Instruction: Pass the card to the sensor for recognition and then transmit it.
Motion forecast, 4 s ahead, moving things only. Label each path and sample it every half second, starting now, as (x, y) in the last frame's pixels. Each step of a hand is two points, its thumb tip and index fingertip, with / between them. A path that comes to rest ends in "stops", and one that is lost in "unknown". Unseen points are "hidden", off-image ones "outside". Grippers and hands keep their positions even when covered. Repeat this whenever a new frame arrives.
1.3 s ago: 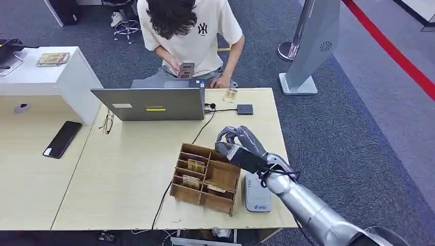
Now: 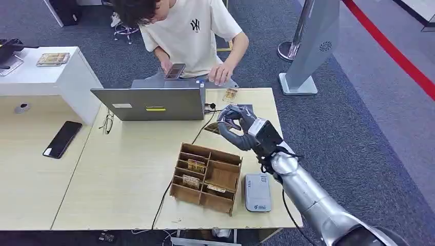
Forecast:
small yellow card: (214, 128) (194, 108) (183, 94) hidden (224, 85) (226, 95) stops
five-fingered robot hand: (220, 126)/(219, 121) (200, 105)/(198, 100) (184, 92)/(182, 87) (179, 96)/(176, 91) (174, 123)/(174, 87) (206, 136)/(193, 97) (254, 135)/(220, 115) (272, 135)/(237, 116) (276, 133)/(245, 114)
human hand on the left: (171, 66)/(167, 74) (171, 67)/(167, 75) (171, 68)/(166, 76) (169, 68)/(164, 77) (164, 71)/(161, 78) stops
human hand on the right: (211, 75)/(211, 82) (214, 77)/(217, 85) (207, 75)/(209, 82) (205, 81)/(208, 88) (221, 81)/(224, 86) (221, 86)/(226, 92) (183, 77)/(187, 85) (179, 77)/(182, 85) (179, 77)/(181, 85)

